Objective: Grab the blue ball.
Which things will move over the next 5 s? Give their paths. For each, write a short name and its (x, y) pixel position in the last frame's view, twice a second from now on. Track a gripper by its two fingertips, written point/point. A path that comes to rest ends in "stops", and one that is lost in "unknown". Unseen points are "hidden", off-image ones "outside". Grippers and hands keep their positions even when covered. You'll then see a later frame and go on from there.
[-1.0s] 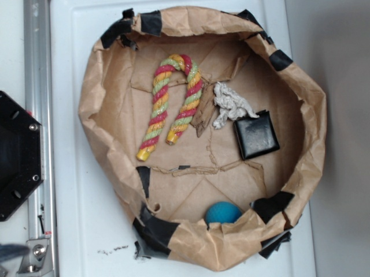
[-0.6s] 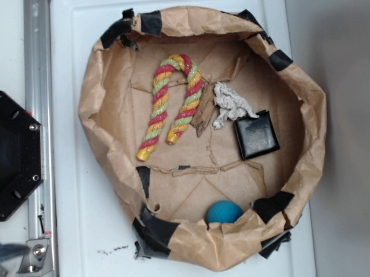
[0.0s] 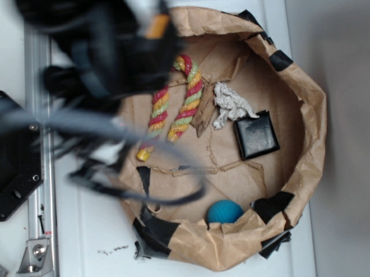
blue ball: (225, 218) (225, 218) (225, 218) hidden hidden (222, 220) (224, 201) (212, 210) (223, 208) (227, 213) (210, 192)
black robot gripper: (98, 69)/(145, 84) (195, 103)/(238, 119) (199, 202)/(246, 211) (200, 209)/(245, 215) (202, 211)/(243, 216) (193, 191)/(236, 204) (172, 95)/(217, 110) (183, 124)/(228, 141) (201, 184)/(246, 202) (207, 197)/(248, 214) (195, 184)/(230, 197)

